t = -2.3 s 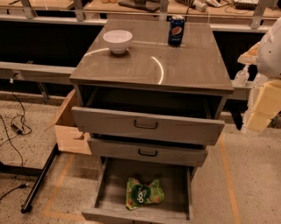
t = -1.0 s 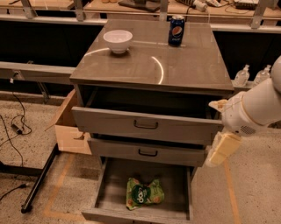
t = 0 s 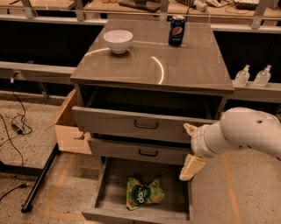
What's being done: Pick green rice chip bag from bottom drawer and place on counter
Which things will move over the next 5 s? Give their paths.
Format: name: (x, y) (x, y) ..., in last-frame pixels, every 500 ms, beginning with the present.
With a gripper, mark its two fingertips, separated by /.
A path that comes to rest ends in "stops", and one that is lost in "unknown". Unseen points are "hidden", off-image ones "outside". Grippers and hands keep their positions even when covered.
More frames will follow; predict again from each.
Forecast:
robot gripper: (184, 125)/(182, 179) (183, 129)/(179, 182) (177, 144)/(173, 194) (170, 158)/(166, 206) (162, 172)/(159, 217) (161, 176)/(158, 220) (157, 175)/(153, 217) (152, 171)/(147, 210) (148, 169)/(143, 206) (146, 171)/(141, 206) (143, 174)/(140, 205)

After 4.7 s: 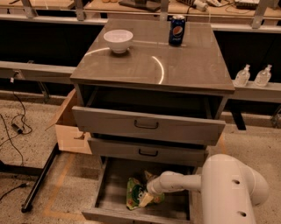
green rice chip bag: (144, 193) (143, 193) (142, 193) (142, 193) (145, 193) (149, 192) (159, 190) (164, 185) (169, 182) (178, 176) (189, 163)
robot gripper: (145, 171)/(140, 206) (142, 176)/(139, 205) (139, 181)/(138, 203) (139, 184)/(138, 201) (144, 186)/(142, 198) (150, 187)/(148, 196) (161, 186)/(158, 194) (167, 181)/(164, 188) (172, 178)/(169, 185) (182, 171)/(179, 177) (193, 156)/(190, 162)

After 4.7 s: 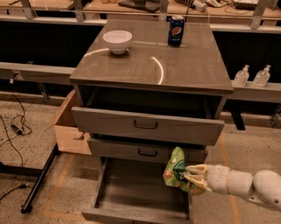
green rice chip bag: (182, 174) (193, 158) (204, 142) (205, 113) (206, 83) (202, 55) (185, 42) (173, 41) (170, 46) (170, 51) (172, 58)
robot gripper: (186, 168)/(183, 175) (197, 150)/(194, 156) (209, 132)/(205, 138) (210, 101)/(207, 107) (211, 70)/(208, 76) (206, 41)/(204, 47) (188, 29)/(186, 35) (174, 29)/(172, 33) (170, 35)/(168, 39) (172, 36)/(167, 48) (183, 27)/(168, 63)

